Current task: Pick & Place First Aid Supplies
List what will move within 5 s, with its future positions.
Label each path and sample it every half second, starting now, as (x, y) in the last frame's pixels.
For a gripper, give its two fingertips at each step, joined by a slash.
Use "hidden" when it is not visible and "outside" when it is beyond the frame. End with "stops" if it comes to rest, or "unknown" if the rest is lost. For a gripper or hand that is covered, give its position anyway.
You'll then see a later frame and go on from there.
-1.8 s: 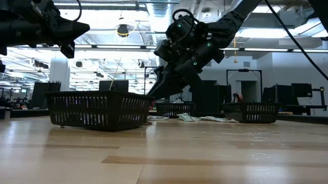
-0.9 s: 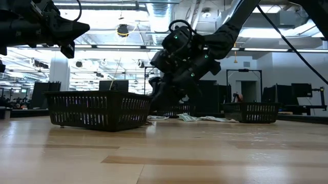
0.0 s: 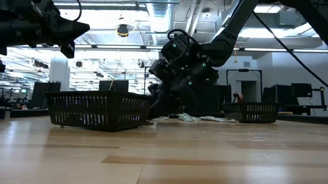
small white packet: (146, 123) (146, 122) (147, 116) (142, 86) (138, 70) (138, 66) hidden hidden hidden hidden hidden
robot's right gripper: (141, 119)/(139, 117) (143, 119)/(142, 119) (143, 114)/(143, 114) (140, 73)/(140, 73) (134, 62)/(134, 62) (136, 60)/(136, 60) (134, 51)/(134, 51) (133, 50)/(132, 50) (133, 56)/(130, 54) (158, 64)/(157, 63) (191, 69)/(191, 69)

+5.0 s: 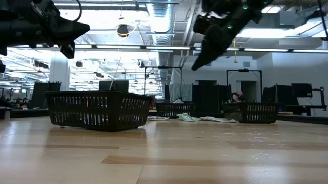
robot's left gripper: (90, 29)/(89, 29) (90, 29)/(90, 29) (86, 3)/(85, 3) (119, 19)/(119, 19) (140, 46)/(140, 44) (139, 52)/(139, 50) (143, 69)/(140, 69) (145, 79)/(143, 79) (132, 82)/(128, 82) stops
robot's right gripper: (191, 69)/(191, 69) (197, 50)/(197, 50) (215, 45)/(215, 46) (227, 58)/(227, 58) (228, 61)/(228, 61) (233, 68)/(233, 68) (235, 70)/(235, 70) (238, 73)/(238, 73) (242, 66)/(242, 66) (260, 48)/(260, 48) (265, 64)/(265, 64)

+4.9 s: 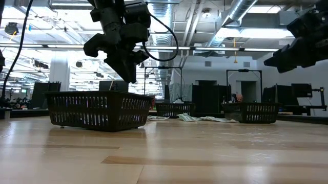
robot's left gripper: (132, 82)/(128, 82) (136, 81)/(131, 81) (152, 72)/(149, 72) (119, 69)/(112, 70) (115, 86)/(107, 86) (117, 89)/(110, 89) (112, 93)/(105, 94) (114, 97)/(107, 98) (119, 100)/(106, 101) (119, 110)/(105, 110) (120, 114)/(106, 114)

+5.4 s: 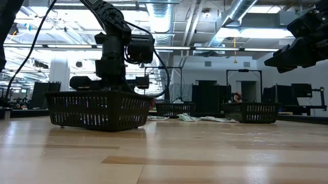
robot's left gripper: (118, 116)/(103, 117) (118, 116)/(104, 117) (116, 117)/(105, 117) (111, 118)/(103, 119) (111, 118)/(103, 119) (109, 118)/(105, 119) (106, 118)/(106, 118) (108, 115)/(107, 115) (113, 115)/(103, 115) (115, 109)/(100, 109) (107, 114)/(93, 114)

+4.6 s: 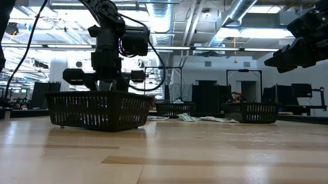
robot's left gripper: (113, 110)/(98, 110) (109, 114)/(94, 114) (111, 114)/(96, 114) (114, 114)/(95, 115) (112, 117)/(95, 118) (109, 118)/(93, 118) (98, 120)/(98, 120) (105, 109)/(104, 109) (107, 103)/(107, 103) (95, 107)/(94, 107) (97, 111)/(97, 112)

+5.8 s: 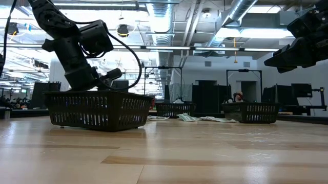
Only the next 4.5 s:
robot's left gripper: (106, 114)/(97, 119) (108, 114)/(98, 118) (107, 116)/(98, 120) (105, 117)/(98, 120) (99, 120)/(99, 120) (99, 117)/(99, 117) (102, 109)/(102, 109) (104, 103)/(104, 103) (107, 97)/(107, 97) (107, 91)/(107, 91)

